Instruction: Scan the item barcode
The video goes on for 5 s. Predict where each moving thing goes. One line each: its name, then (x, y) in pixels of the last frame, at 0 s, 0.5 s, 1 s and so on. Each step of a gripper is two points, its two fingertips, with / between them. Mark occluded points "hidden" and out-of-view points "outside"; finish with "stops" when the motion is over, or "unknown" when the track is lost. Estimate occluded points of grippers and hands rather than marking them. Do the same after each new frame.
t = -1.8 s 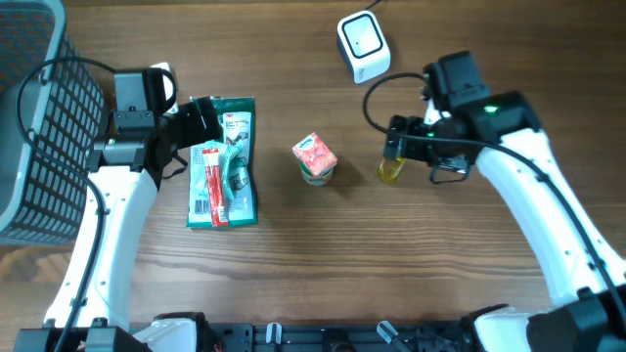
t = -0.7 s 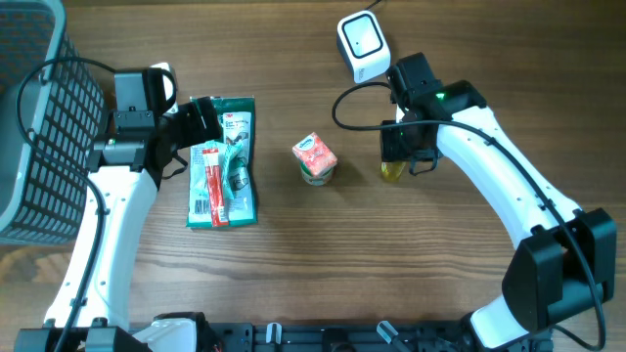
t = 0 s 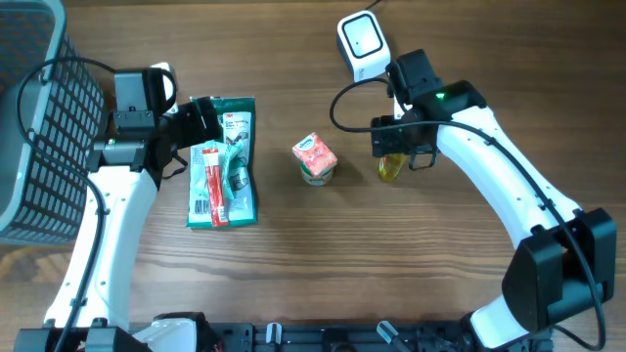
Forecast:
yellow liquid bottle: (393, 163) (393, 163) (393, 163) (393, 163) (393, 163) (392, 163) (389, 161) (381, 149) (377, 152) (377, 154) (373, 162)
robot's right gripper: (378, 144)/(415, 141) (376, 142)/(420, 144) (380, 145)/(416, 148) (383, 142)/(416, 144) (382, 143)/(414, 146) (384, 145)/(410, 147) (394, 138)/(411, 142) (402, 126)/(409, 129) (397, 136)/(401, 137) (397, 136)/(401, 138) (391, 145)/(397, 148)

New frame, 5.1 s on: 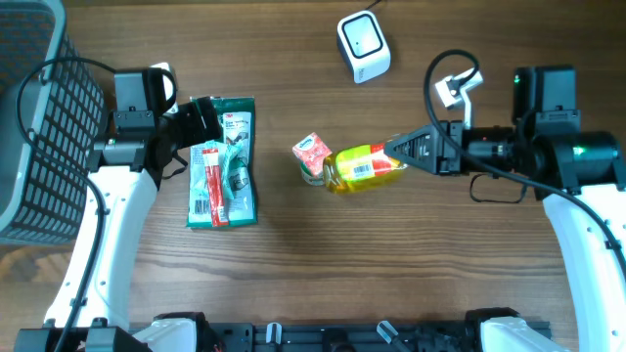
yellow liquid bottle: (372, 164) (393, 126) (389, 66) hidden (378, 18) (378, 22) (379, 30) hidden (500, 145) (512, 141) (531, 150)
robot's right gripper: (387, 148)/(393, 150) (408, 105)/(422, 107) (391, 46)/(409, 44) (340, 20)/(358, 11) (356, 16)/(369, 6) (355, 24)/(366, 13) (357, 30)/(369, 21) (413, 27)/(432, 19) (501, 110)/(519, 116) (510, 119)/(528, 126) (549, 118)/(569, 129)

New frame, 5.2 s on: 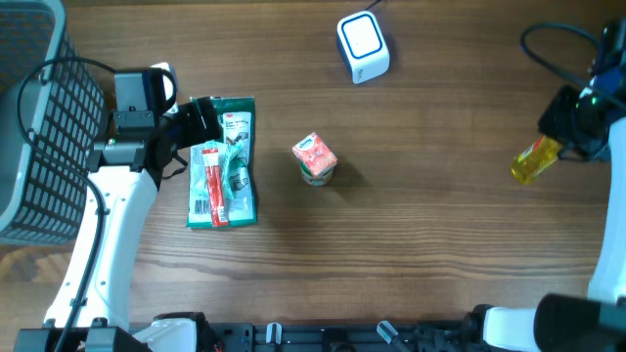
yellow liquid bottle: (538, 157) (526, 187) (537, 183) (544, 180) stops
robot's right gripper: (550, 130)/(571, 141) (533, 168)/(549, 180) (553, 165)/(569, 180) (539, 149)/(583, 183) (443, 147)/(488, 153) (337, 170)/(370, 162) (331, 145)/(350, 141) (325, 150)/(341, 146) (321, 151)/(336, 148) (305, 127)/(320, 122) (274, 167)/(305, 145)

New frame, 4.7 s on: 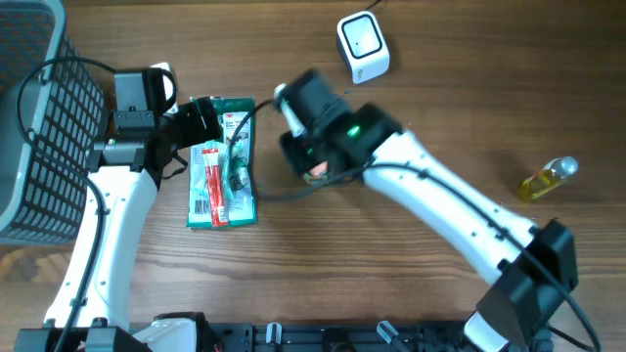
small pink tissue pack: (314, 154) hidden hidden hidden (314, 154) (314, 154) (357, 140) (374, 145) (361, 169) (365, 172) (365, 172)
robot's right gripper: (287, 149)/(303, 140) (272, 171)/(312, 143) (289, 162)/(306, 150) (297, 167)/(313, 155) (303, 167)/(314, 159) (307, 162)/(308, 161) (339, 127)/(339, 126) (368, 151)/(369, 151) (365, 171)/(365, 171) (359, 168)/(379, 176) (360, 141)/(397, 152)

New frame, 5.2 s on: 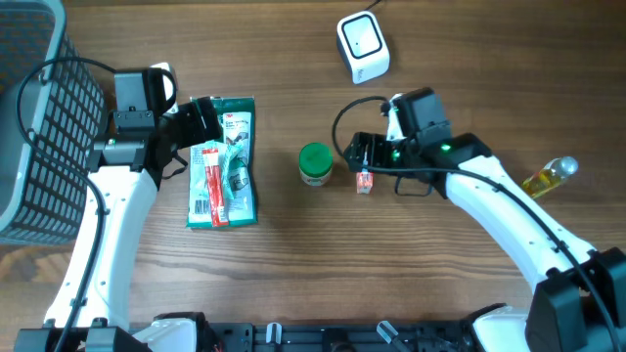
robot's right gripper: (348, 153)/(389, 158) (330, 119)/(377, 125) (330, 133)/(377, 154) (300, 148)/(343, 169) (300, 147)/(335, 168) (305, 152)/(333, 168) (300, 158)/(331, 153) (296, 160)/(340, 164) (299, 162)/(327, 158) (291, 157)/(328, 153) (293, 160)/(323, 155)

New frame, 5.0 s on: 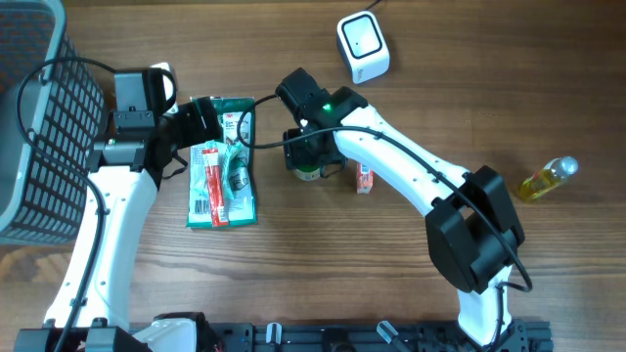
robot's right gripper: (293, 160)/(323, 155) (294, 161)/(321, 154) (295, 151)/(340, 145) (343, 157)/(390, 157) (341, 173)/(381, 175) (340, 179)/(382, 180) (344, 179)/(387, 180) (356, 183)/(400, 182) (358, 183)/(399, 182) (364, 182)/(403, 181) (364, 176)/(403, 175)

